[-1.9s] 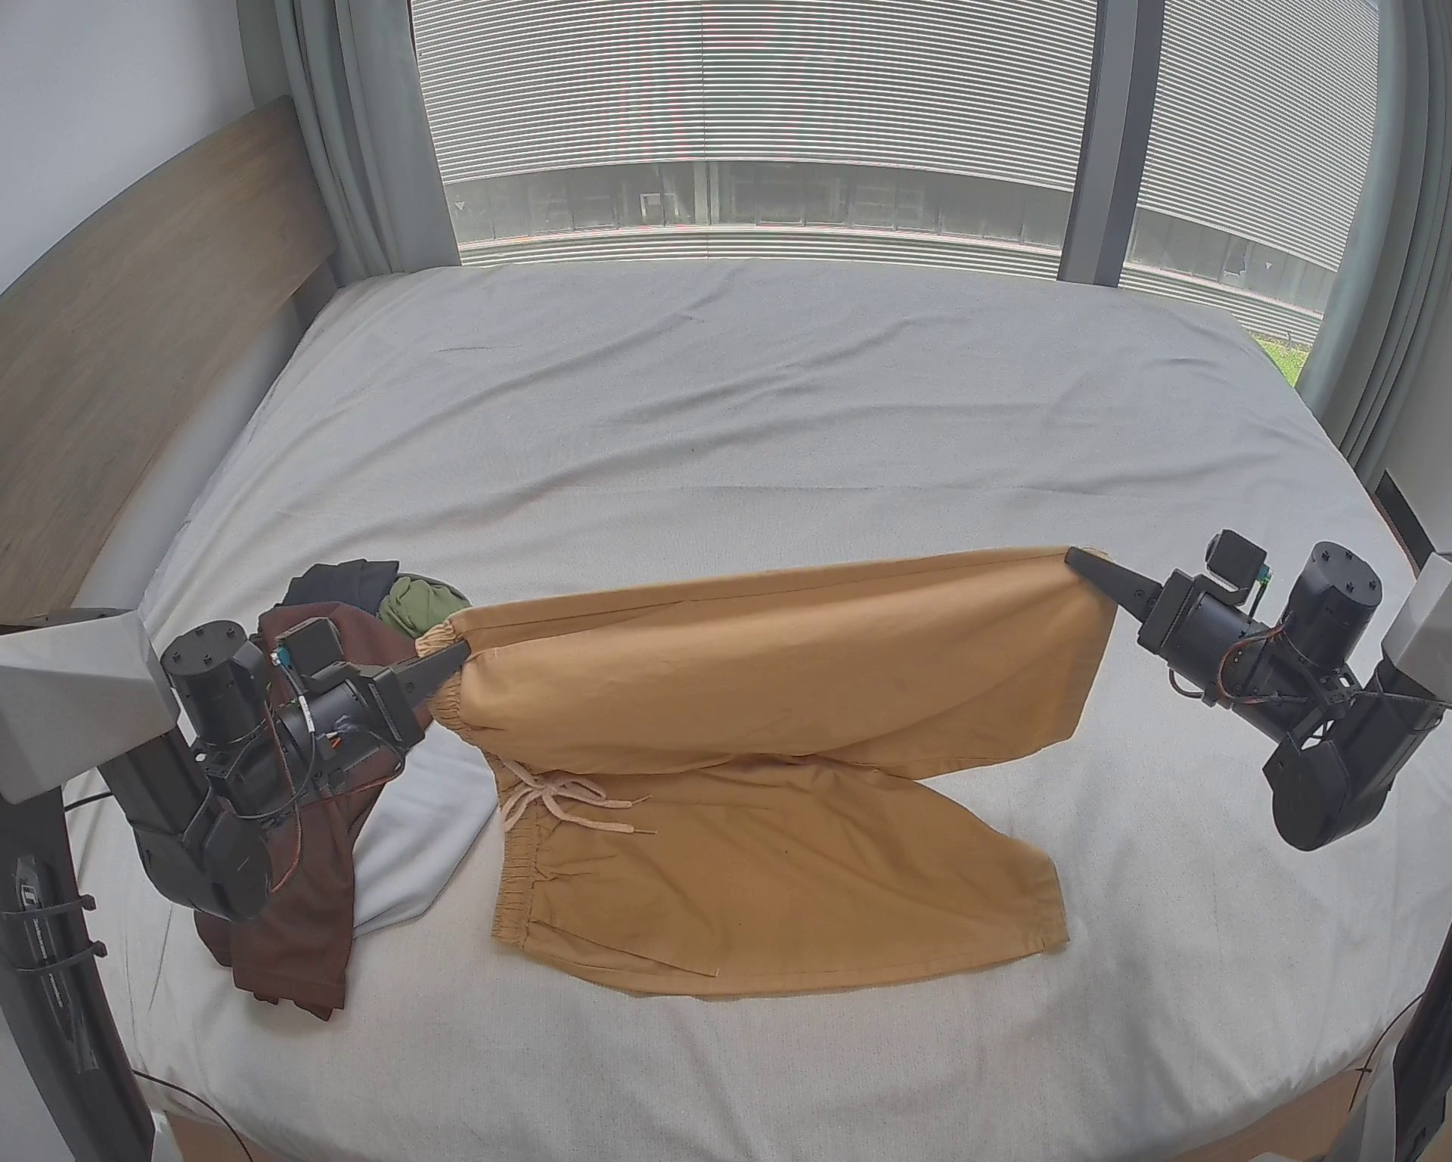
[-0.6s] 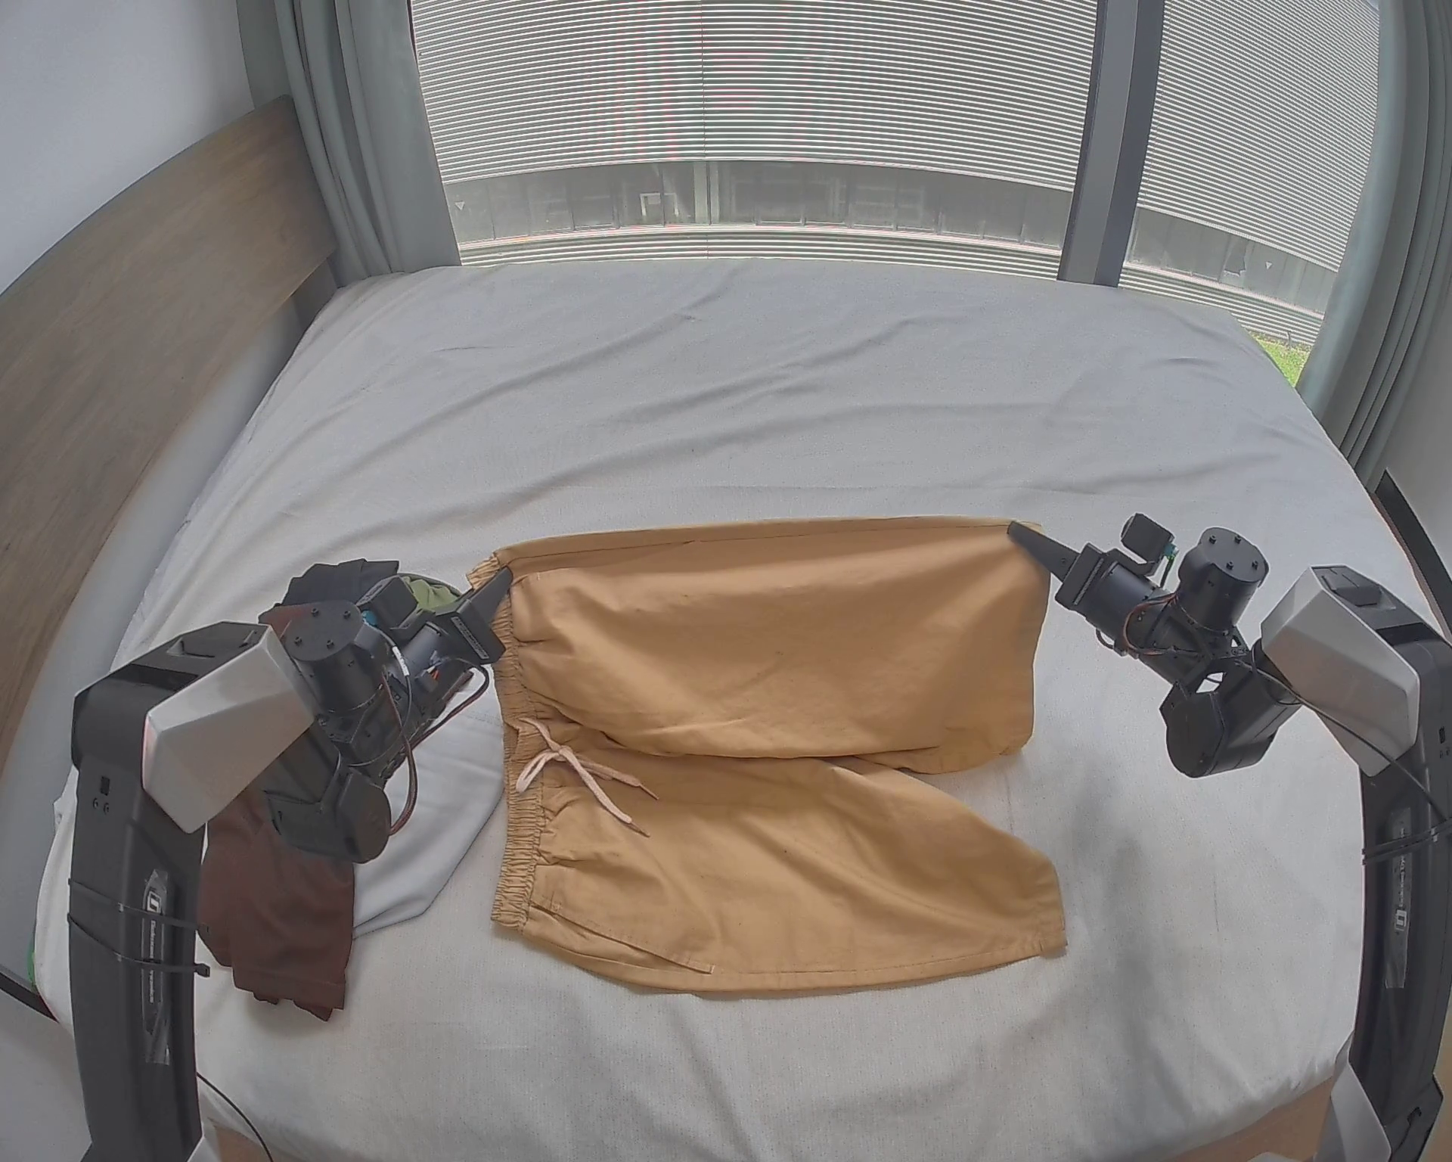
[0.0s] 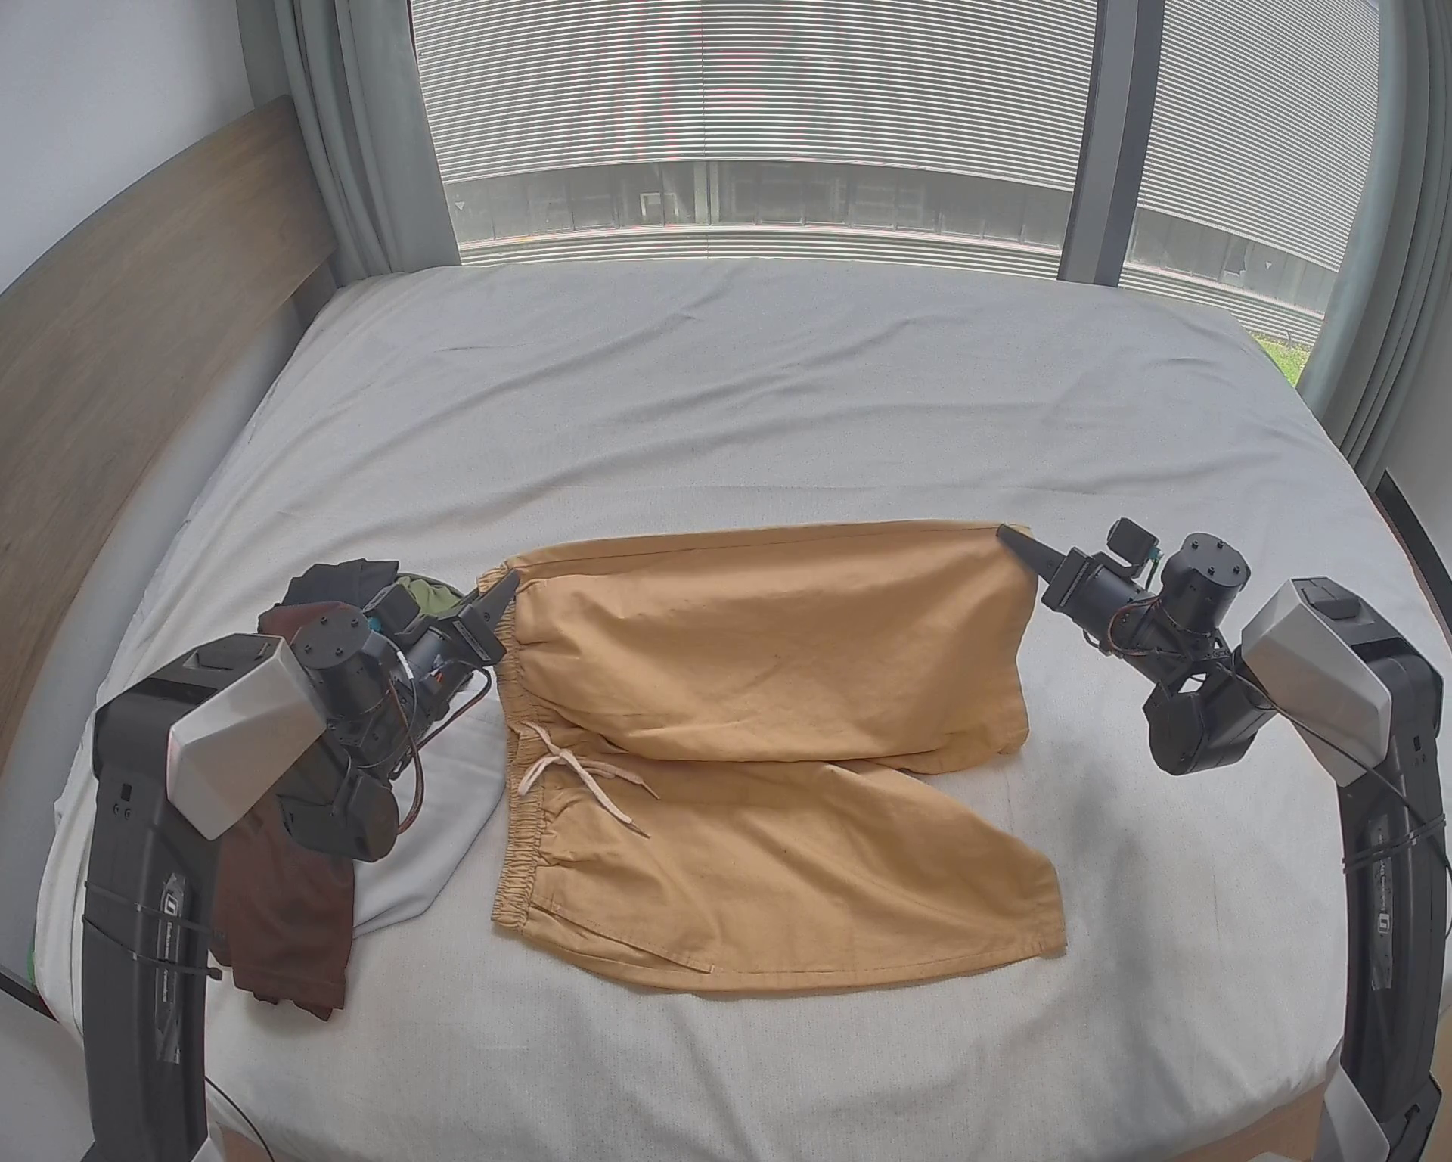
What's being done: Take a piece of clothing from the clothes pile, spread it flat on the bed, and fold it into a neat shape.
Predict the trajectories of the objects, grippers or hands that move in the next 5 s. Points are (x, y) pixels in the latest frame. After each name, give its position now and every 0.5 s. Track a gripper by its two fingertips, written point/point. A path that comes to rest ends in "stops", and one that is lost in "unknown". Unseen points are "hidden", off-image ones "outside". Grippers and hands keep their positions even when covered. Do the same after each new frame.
tan drawstring shorts: (767, 749) (768, 762) (770, 775) stops
robot's left gripper: (493, 580)/(508, 575) (471, 592)/(528, 565) (457, 638)/(515, 610) (457, 697)/(525, 692) (466, 701)/(533, 697) stops
robot's right gripper: (1007, 526)/(1008, 526) (994, 520)/(1029, 538) (1018, 624)/(1058, 649) (1038, 755)/(1086, 766) (1018, 824)/(1067, 835) (986, 852)/(1033, 865) (978, 795)/(1014, 819) (988, 778)/(1019, 808) (1003, 797)/(1034, 830) (1000, 832)/(1036, 857) (943, 850)/(982, 868)

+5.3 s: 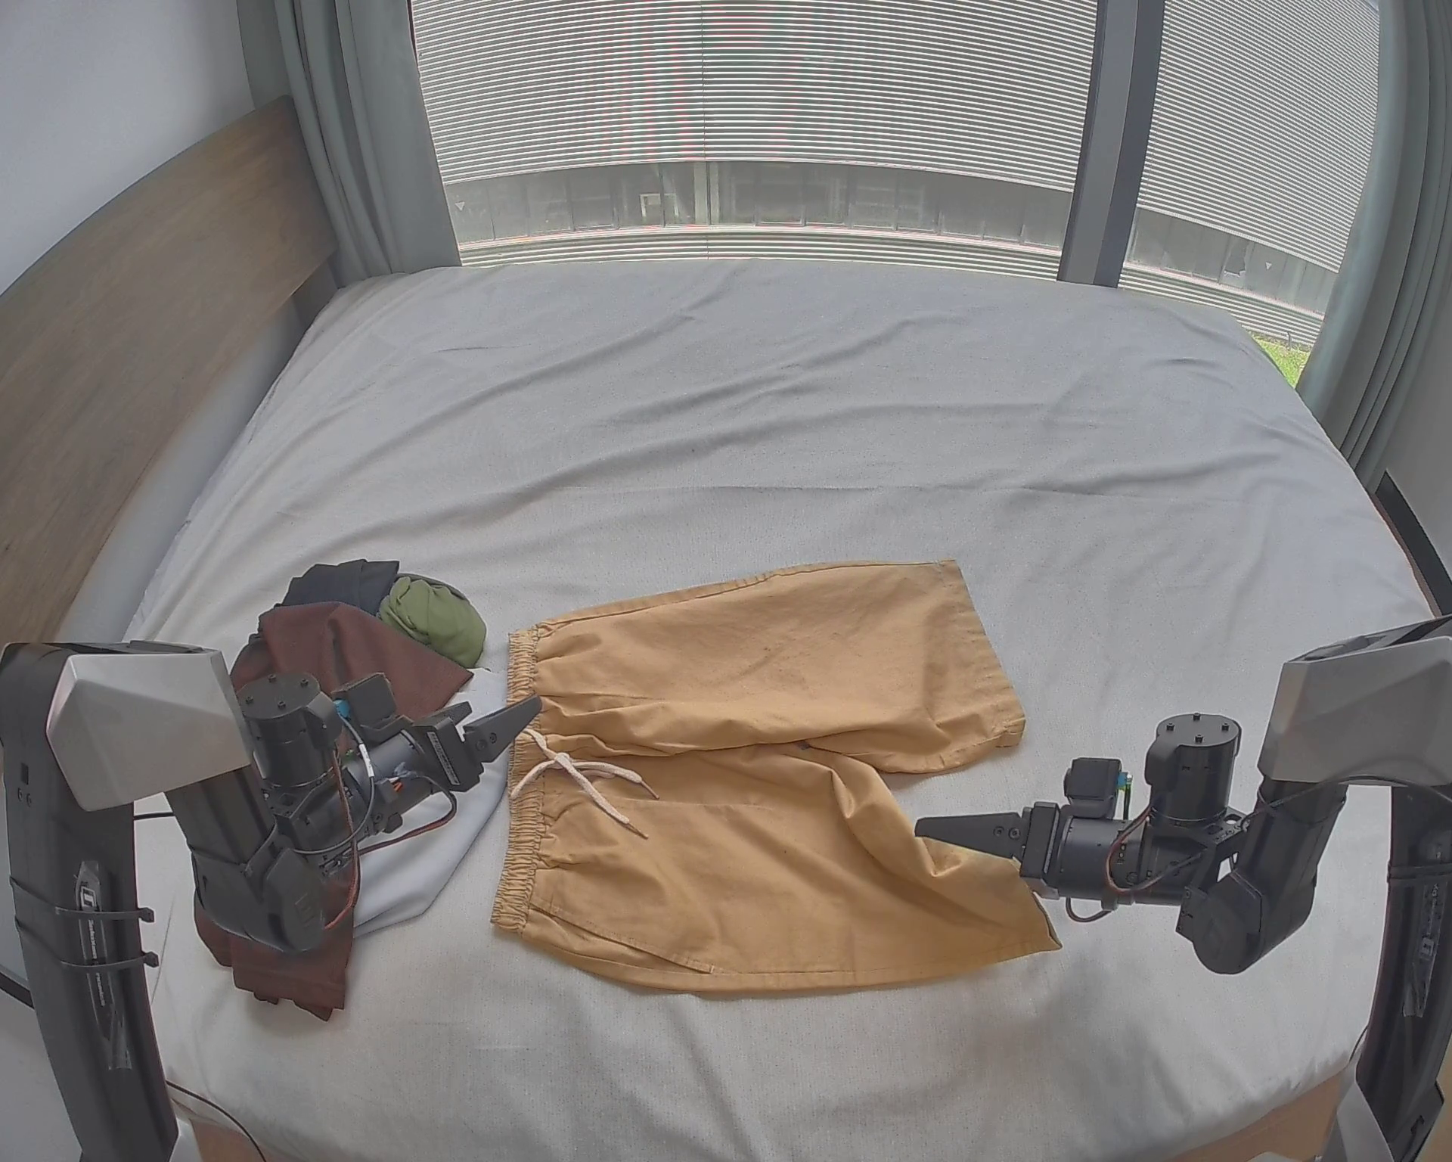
robot's right gripper: (921, 822)/(956, 848) (910, 780)/(942, 811) (927, 803)/(954, 830) (967, 827)/(968, 829) (1000, 774)/(1028, 814) (996, 797)/(1033, 841) (930, 816)/(972, 861) (918, 836)/(963, 880) (942, 843)/(944, 845) (987, 789)/(989, 791) (1027, 786)/(1030, 788)

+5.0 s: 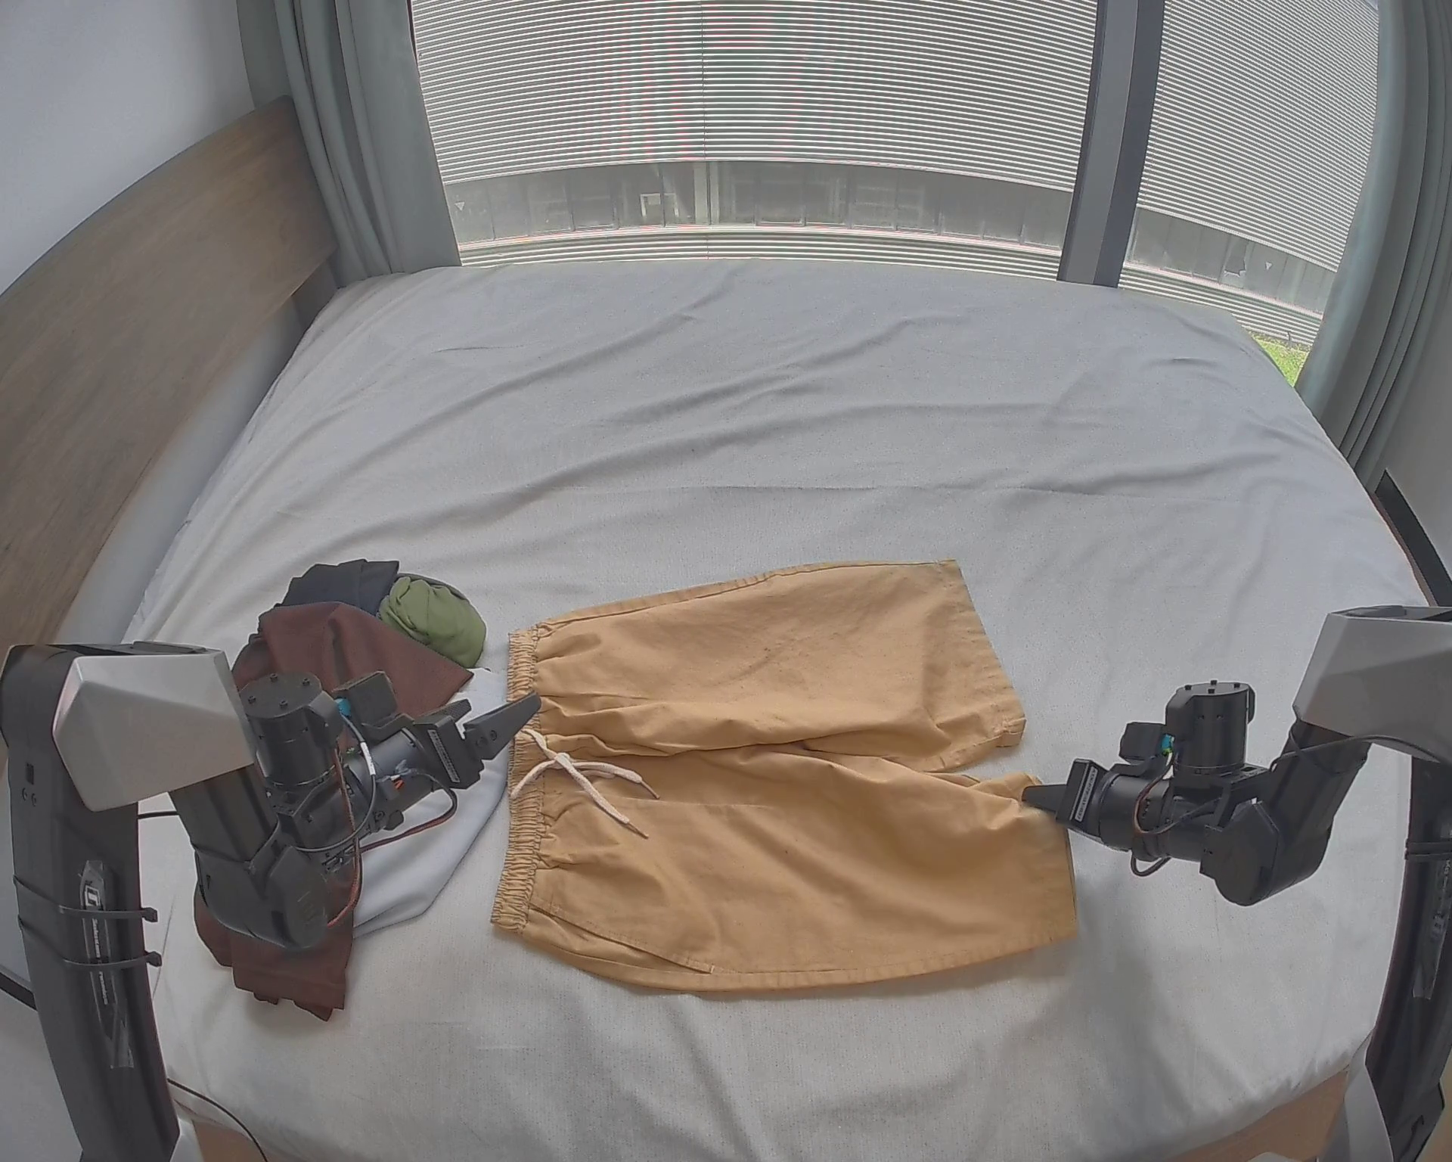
robot's left gripper: (467, 702)/(534, 697) (468, 703)/(535, 699) (468, 707)/(536, 705) (470, 712)/(538, 711) (470, 714)/(538, 712) (472, 715)/(539, 714) (467, 720)/(535, 721) (461, 732)/(529, 733) (461, 803)/(529, 800) (479, 888)/(549, 878) (484, 897)/(554, 886)
robot's right gripper: (1027, 786)/(1030, 788) (1034, 787)/(1037, 788) (1018, 793)/(1045, 805) (985, 742)/(1034, 780) (995, 766)/(998, 769) (1020, 741)/(1023, 744) (1029, 737)/(1033, 740) (1020, 683)/(1070, 721) (984, 695)/(1043, 723) (980, 698)/(1040, 723) (978, 713)/(1040, 736)

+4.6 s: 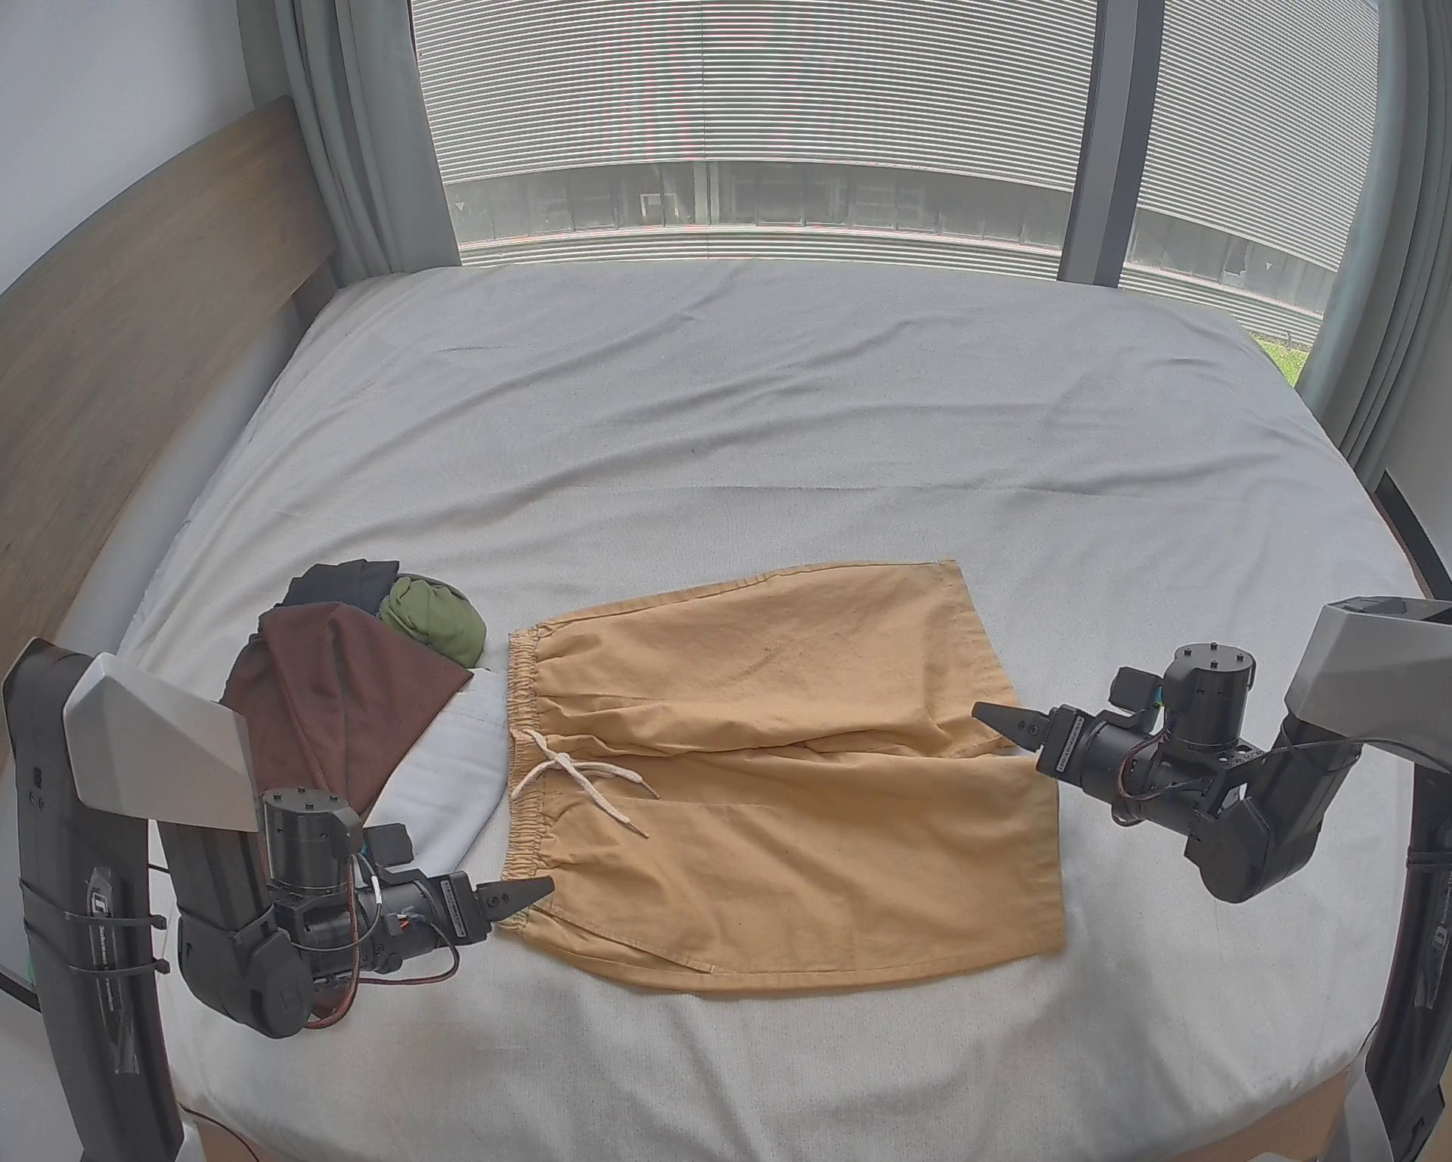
robot's left gripper: (480, 892)/(549, 882) (486, 899)/(557, 889) (505, 903)/(576, 895) (525, 904)/(548, 902) (532, 903)/(538, 903) (534, 902)/(540, 902) (534, 902)/(540, 902) (534, 902)/(539, 901) (534, 901)/(540, 900) (530, 904)/(535, 903) (514, 952)/(520, 952)
robot's right gripper: (979, 703)/(1040, 727) (978, 719)/(1040, 741) (976, 726)/(1038, 747) (975, 729)/(1037, 750) (977, 787)/(1043, 800) (989, 874)/(1058, 879) (999, 911)/(1069, 914) (994, 915)/(1063, 919) (1028, 919)/(1032, 919) (1033, 942)/(1037, 942) (1045, 946)/(1049, 946)

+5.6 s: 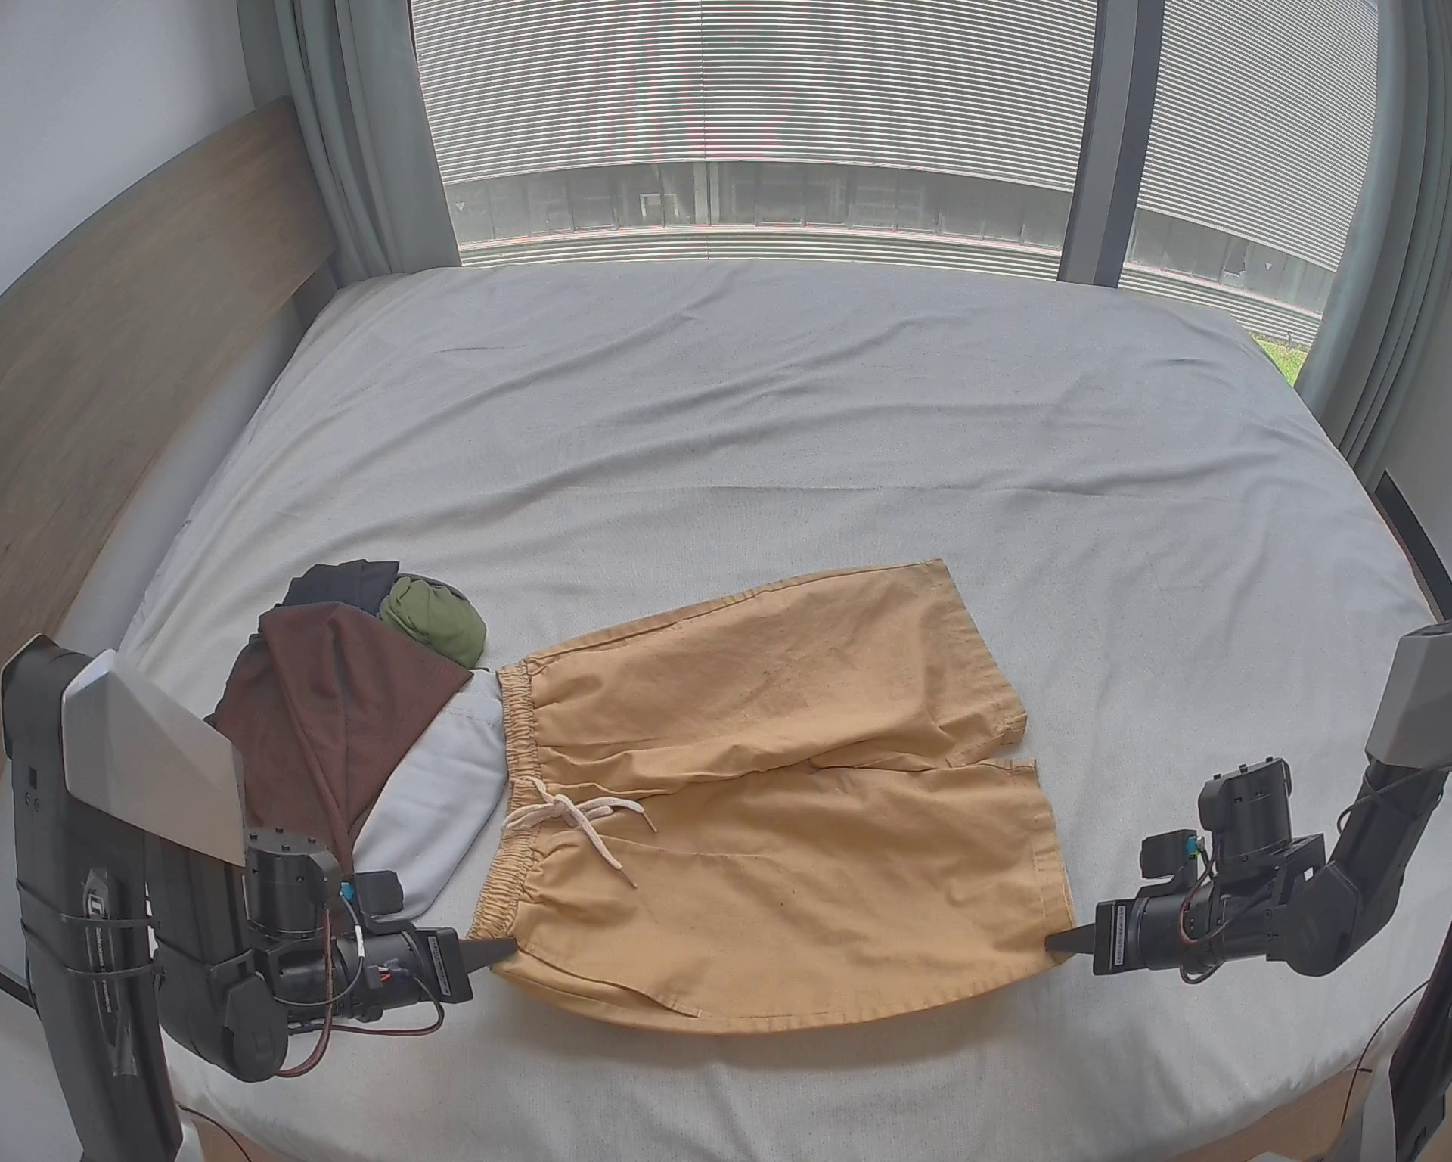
tan drawstring shorts: (774, 810) (774, 780) (775, 743) (778, 718) (778, 704) (778, 697) (777, 688) (773, 679) stops
robot's left gripper: (507, 944)/(512, 944) (523, 866)/(528, 866) (512, 800)/(517, 799) (507, 762)/(512, 760) (503, 736)/(508, 733) (498, 717)/(503, 714) (491, 693)/(496, 689) (482, 665)/(487, 661) (491, 658)/(496, 654) (498, 639)/(502, 635) (482, 653)/(514, 624)
robot's right gripper: (1049, 936)/(1053, 935) (1052, 848)/(1055, 848) (1048, 757)/(1051, 759) (1035, 668)/(1039, 670) (1024, 615)/(1027, 616) (1028, 574)/(1031, 576) (1011, 554)/(1014, 556) (997, 536)/(1000, 538) (983, 533)/(986, 535) (976, 527)/(980, 529) (947, 498)/(991, 520)

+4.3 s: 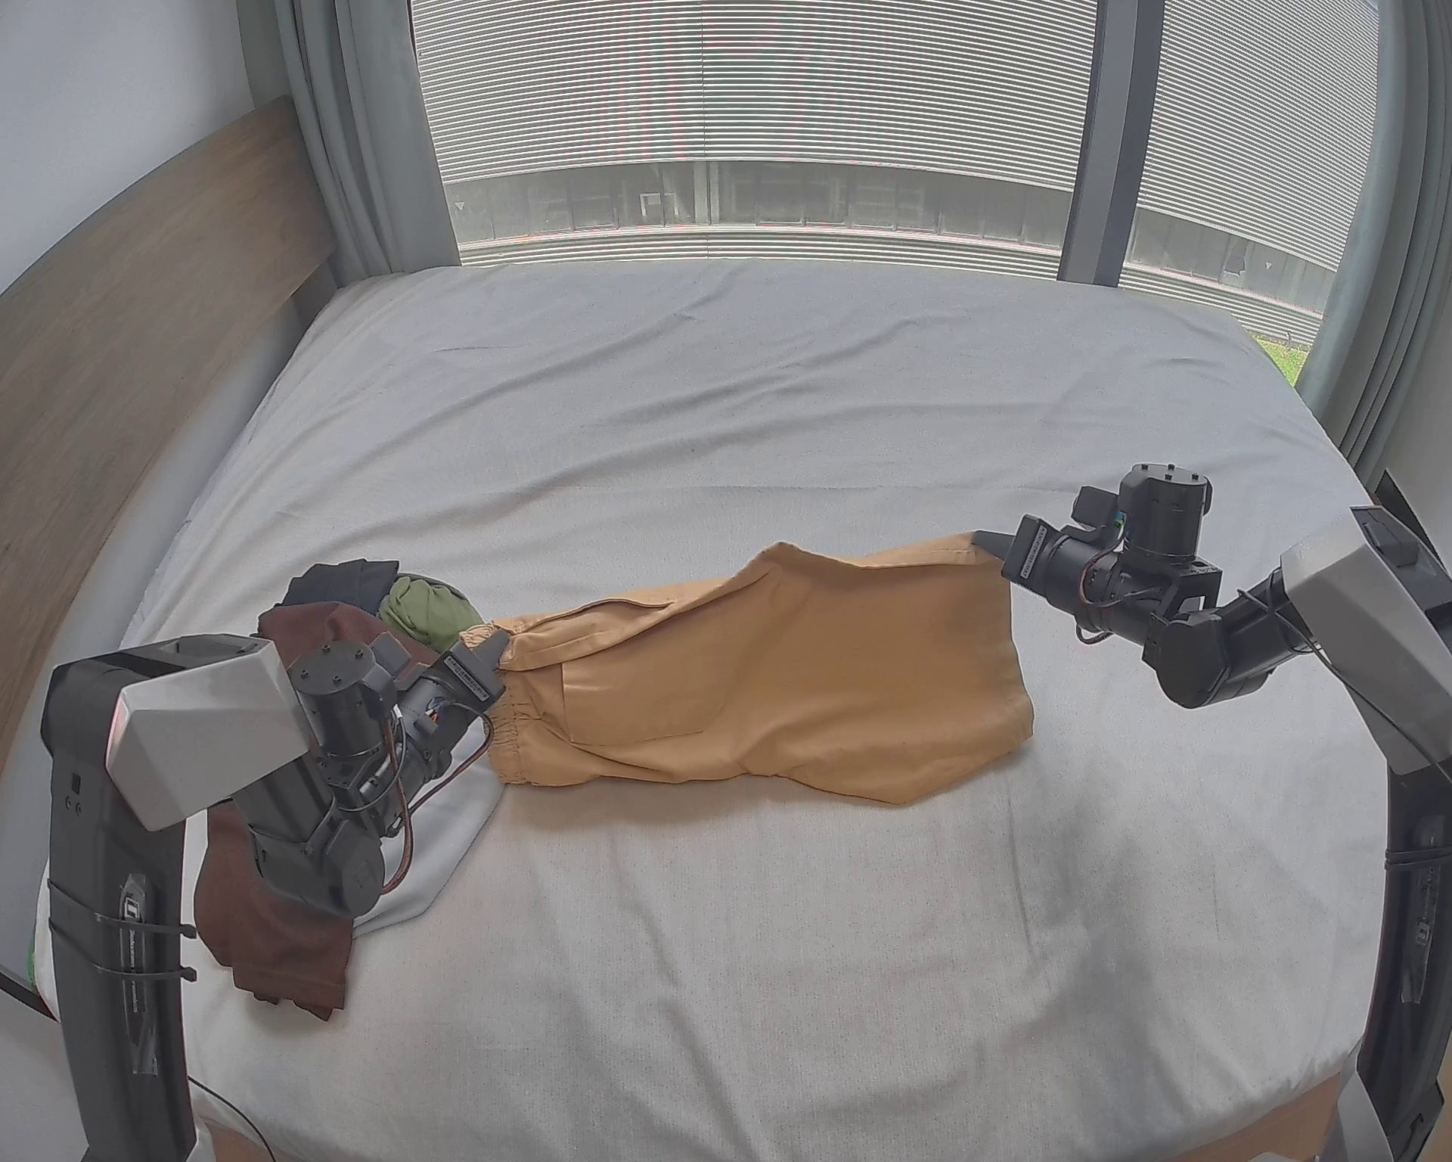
tan drawstring shorts: (771, 676) (768, 682) (761, 685) (760, 685) (760, 685) (760, 685) (760, 685) (760, 685) (760, 686) (762, 689) (775, 721)
robot's left gripper: (497, 638)/(501, 634) (498, 644)/(503, 640) (464, 660)/(517, 611) (471, 658)/(526, 609) (479, 699)/(551, 673) (473, 721)/(551, 704) stops
robot's right gripper: (978, 532)/(982, 534) (969, 528)/(976, 531) (939, 516)/(997, 544) (951, 612)/(1012, 639) (947, 709)/(1009, 727) (915, 763)/(981, 783) (881, 742)/(950, 765) (835, 713)/(903, 744) (825, 713)/(894, 742) (855, 740)/(860, 742) (873, 787)/(879, 788)

